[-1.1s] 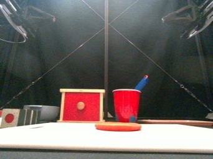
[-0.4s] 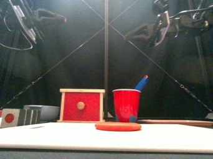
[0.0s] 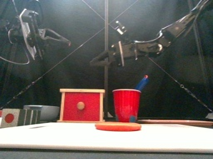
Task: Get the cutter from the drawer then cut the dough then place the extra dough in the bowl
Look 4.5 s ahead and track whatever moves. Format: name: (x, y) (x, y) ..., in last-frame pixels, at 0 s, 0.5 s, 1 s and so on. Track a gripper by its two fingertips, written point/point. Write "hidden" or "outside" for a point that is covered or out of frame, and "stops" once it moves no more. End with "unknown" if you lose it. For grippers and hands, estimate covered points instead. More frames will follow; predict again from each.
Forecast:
robot's left gripper: (66, 46)/(65, 42) (65, 67)/(68, 51) (72, 85)/(80, 69) (70, 104)/(81, 88) (72, 109)/(83, 94) (72, 109)/(82, 95) (75, 108)/(84, 97) (73, 109)/(82, 97) (71, 108)/(80, 96) (69, 108)/(79, 96)
robot's right gripper: (92, 64)/(92, 64) (79, 85)/(79, 85) (78, 90)/(78, 90) (77, 90)/(77, 90) stops

